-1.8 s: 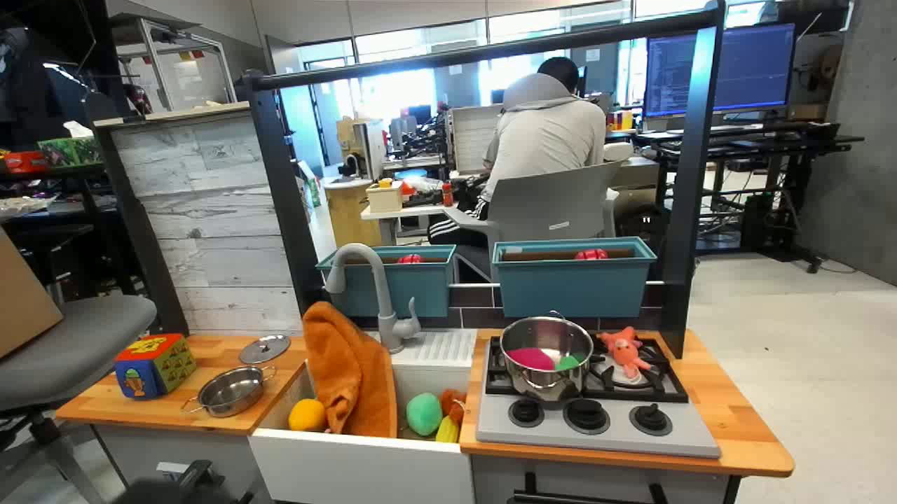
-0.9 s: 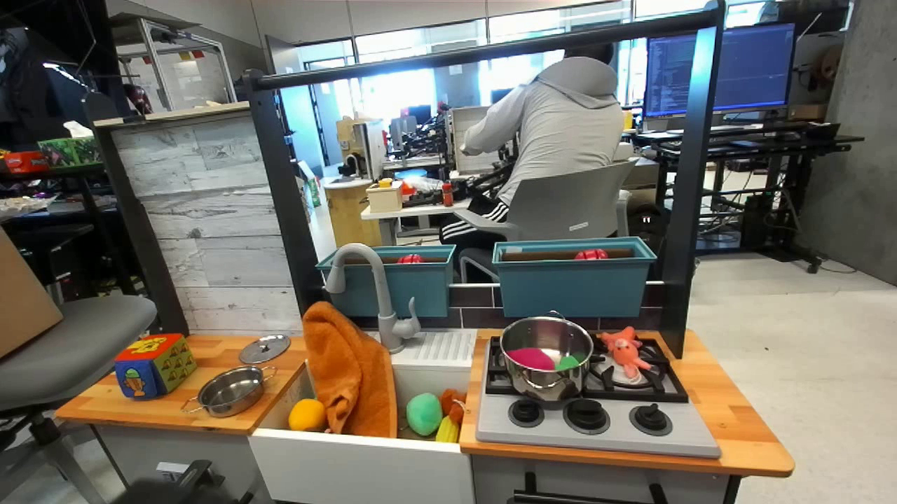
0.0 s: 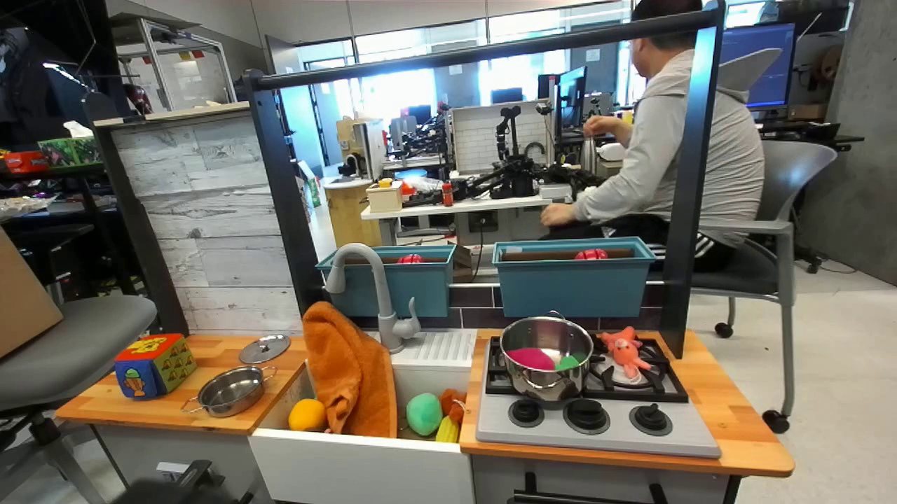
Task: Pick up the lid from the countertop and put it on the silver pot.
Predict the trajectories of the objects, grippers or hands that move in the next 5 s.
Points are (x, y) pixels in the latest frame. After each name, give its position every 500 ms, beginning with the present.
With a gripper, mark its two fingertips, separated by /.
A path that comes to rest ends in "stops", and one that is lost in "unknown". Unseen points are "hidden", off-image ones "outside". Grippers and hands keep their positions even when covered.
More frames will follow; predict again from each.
gripper: outside outside (33, 128)/outside (194, 258)/(141, 243) (249, 321)/(207, 310) (264, 321)/(226, 314) (275, 346)/(240, 339) (272, 349)/(237, 343) (281, 353)/(244, 350) (287, 347)/(259, 347) (278, 344)/(269, 344)

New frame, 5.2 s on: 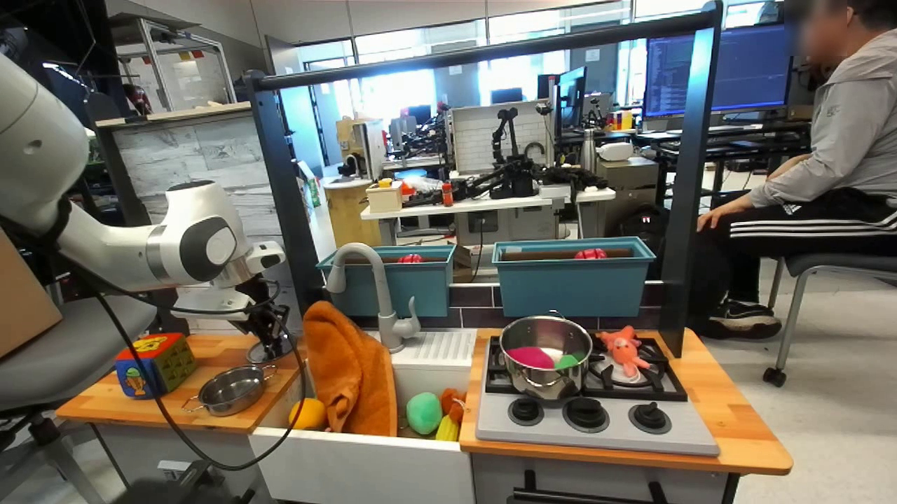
silver pot lid: (272, 350) (266, 354) (265, 350) (237, 359) (240, 348) (218, 371) (209, 384) (234, 387) stops
gripper: (277, 344)/(270, 344) (273, 351)/(265, 350) (271, 345)/(263, 344) (247, 356)/(238, 355) (253, 341)/(245, 340) (227, 367)/(218, 366) (222, 382)/(213, 382) (247, 391)/(238, 390) (249, 386)/(240, 385) (241, 384)/(232, 383) (240, 378)/(231, 377)

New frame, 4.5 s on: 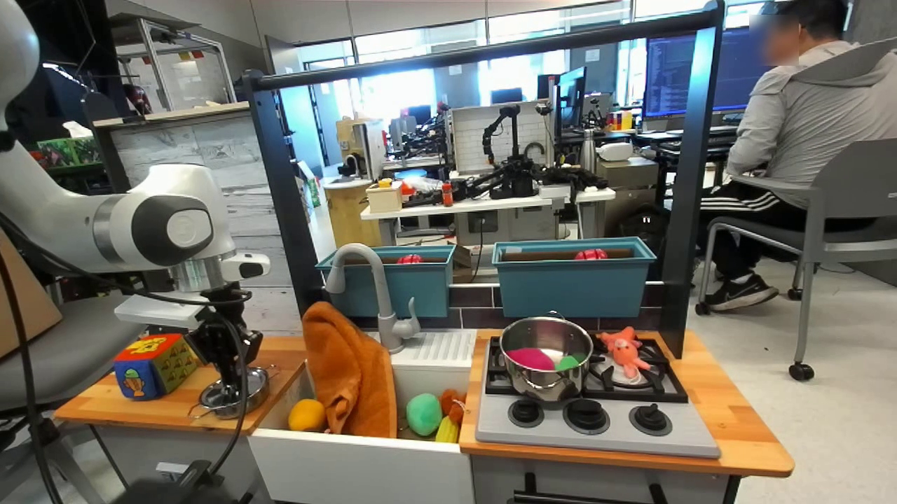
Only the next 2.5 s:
gripper: (241, 385)/(233, 384) (239, 378)/(231, 377) (248, 376)/(234, 374) (262, 372)/(225, 368) stops

